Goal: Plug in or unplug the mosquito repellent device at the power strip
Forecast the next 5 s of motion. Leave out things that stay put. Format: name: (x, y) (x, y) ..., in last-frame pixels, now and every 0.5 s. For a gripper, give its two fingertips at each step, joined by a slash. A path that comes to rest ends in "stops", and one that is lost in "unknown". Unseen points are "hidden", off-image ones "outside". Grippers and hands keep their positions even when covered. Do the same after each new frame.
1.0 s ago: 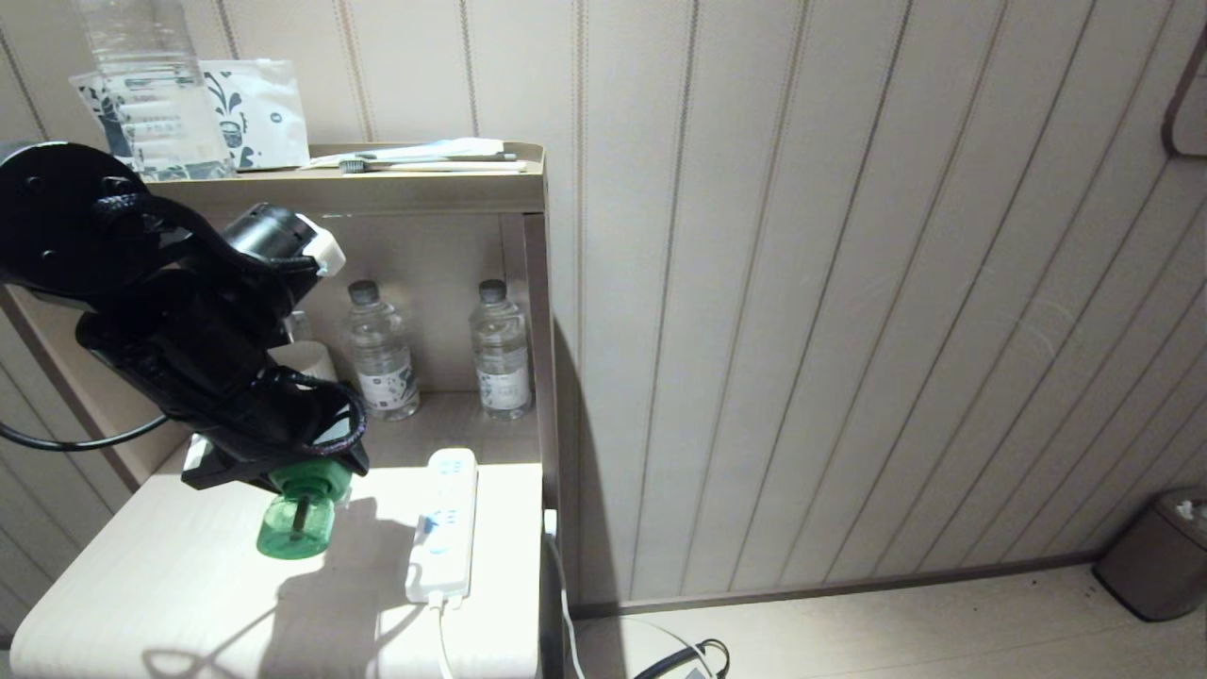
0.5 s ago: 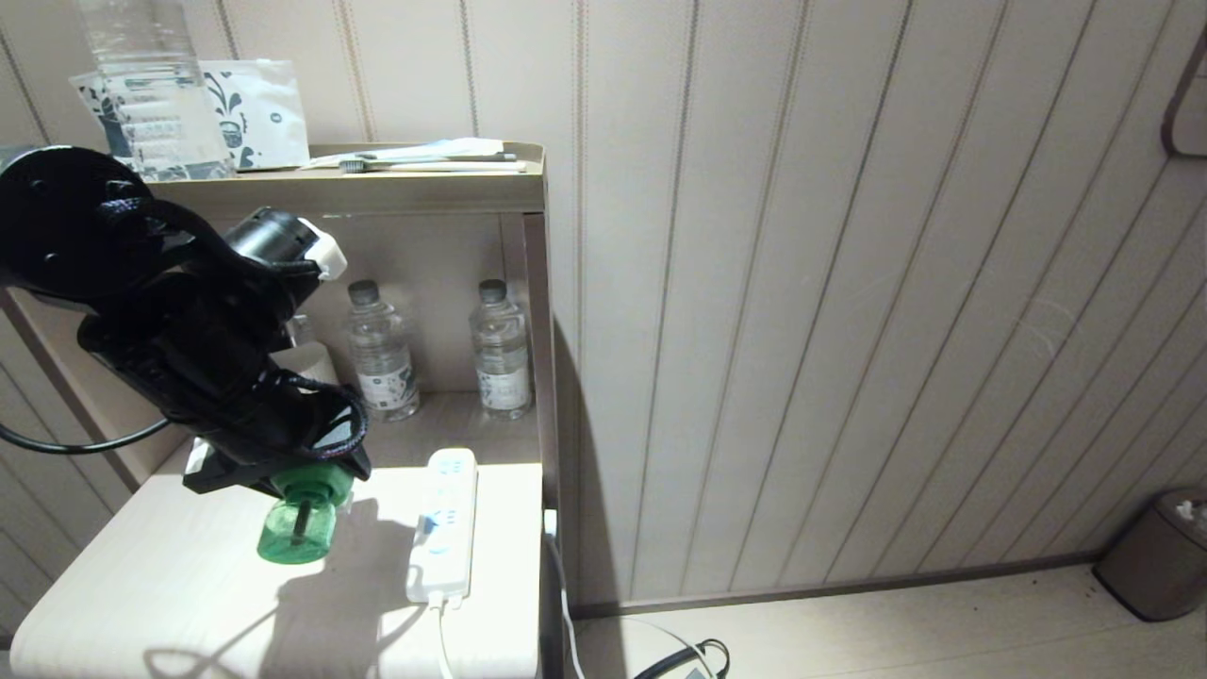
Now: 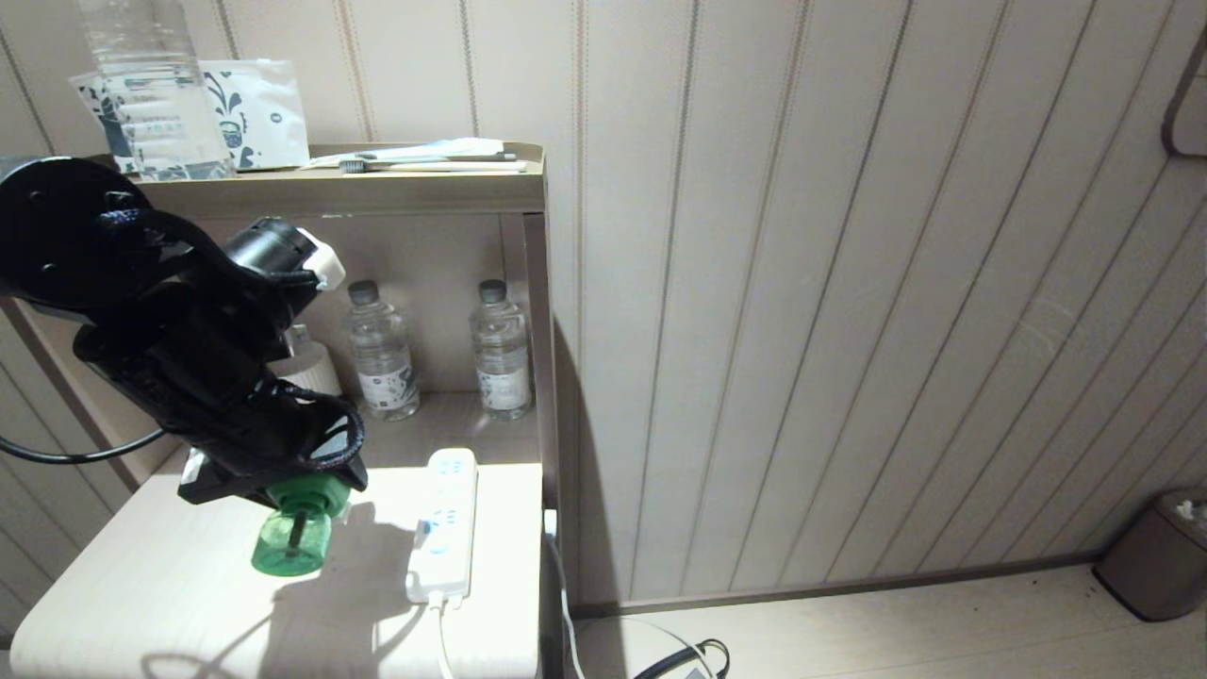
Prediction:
green and white mosquito repellent device: (302, 513) (288, 520) (278, 501) (267, 472) (289, 473) (307, 468) stops
robot's left gripper: (298, 494)/(361, 477) (285, 496)/(349, 480) (276, 482)/(335, 471) (252, 422)/(310, 419) (269, 419)/(322, 412) (299, 446)/(347, 437) (307, 451)/(354, 440) (284, 452)/(355, 436) (235, 433)/(330, 409) (206, 444)/(234, 440) outside/(1, 613)

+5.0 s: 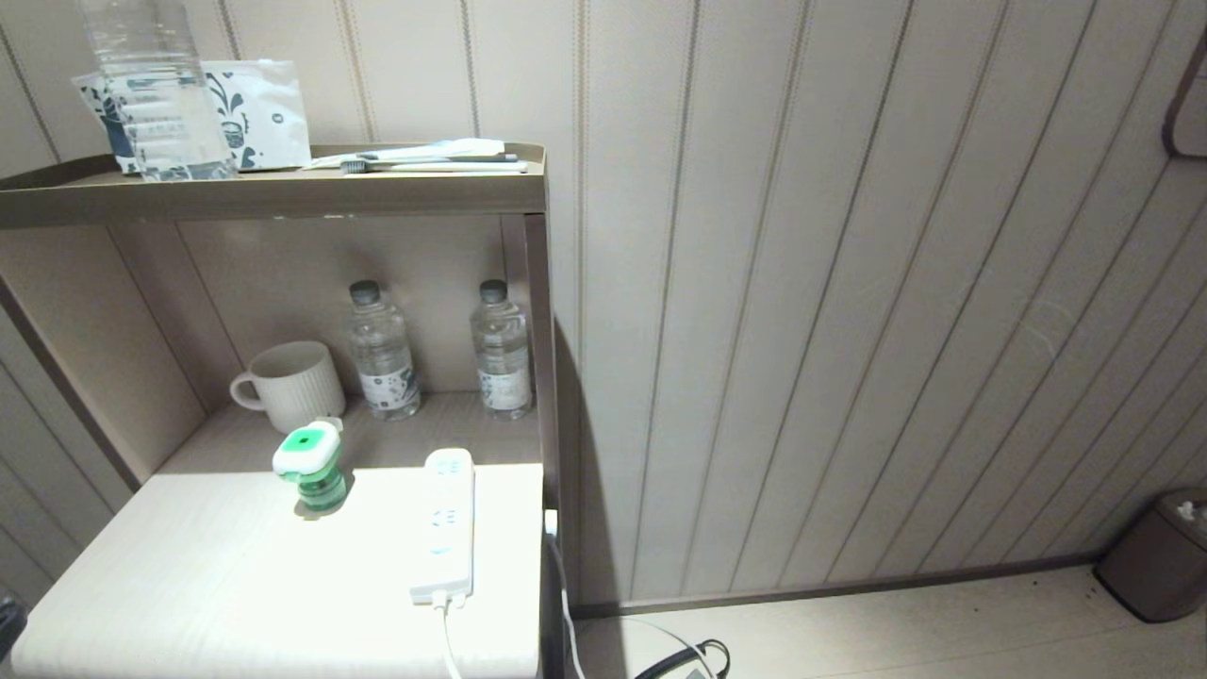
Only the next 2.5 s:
robot's left gripper: outside/(1, 613) outside outside stops

